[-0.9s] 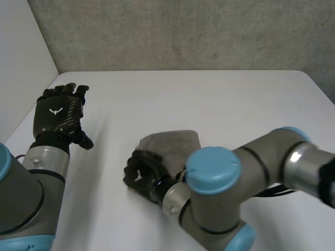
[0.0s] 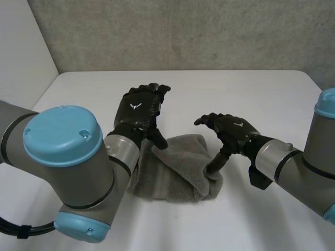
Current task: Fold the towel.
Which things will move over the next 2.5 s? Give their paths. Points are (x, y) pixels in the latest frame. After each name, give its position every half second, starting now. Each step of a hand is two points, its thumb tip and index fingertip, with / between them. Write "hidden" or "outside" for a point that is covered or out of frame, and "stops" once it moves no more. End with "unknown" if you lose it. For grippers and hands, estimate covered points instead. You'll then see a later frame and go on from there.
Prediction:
gray towel: (174, 168) (174, 168) (174, 168) (169, 167) (163, 167) (158, 166)
left robot hand: (164, 146)/(169, 88) (180, 180)/(197, 128) (184, 185)/(201, 152) (169, 174)/(186, 137) (153, 163)/(171, 122) (138, 152)/(155, 107)
right robot hand: (208, 171)/(195, 124) (251, 163)/(239, 113) (252, 175)/(237, 128) (232, 173)/(218, 127) (211, 170)/(199, 126) (191, 168)/(180, 125)

